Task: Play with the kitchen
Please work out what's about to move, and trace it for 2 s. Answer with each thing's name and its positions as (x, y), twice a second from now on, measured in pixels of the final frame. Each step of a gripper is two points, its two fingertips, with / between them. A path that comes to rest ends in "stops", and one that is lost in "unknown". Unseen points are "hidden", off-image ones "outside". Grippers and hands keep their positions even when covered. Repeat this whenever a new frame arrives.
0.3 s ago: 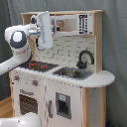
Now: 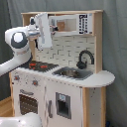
gripper: (58, 29)/(58, 29) (56, 28)/(56, 28) (55, 27)/(55, 27) (55, 24)/(55, 24) (57, 24)/(57, 24)

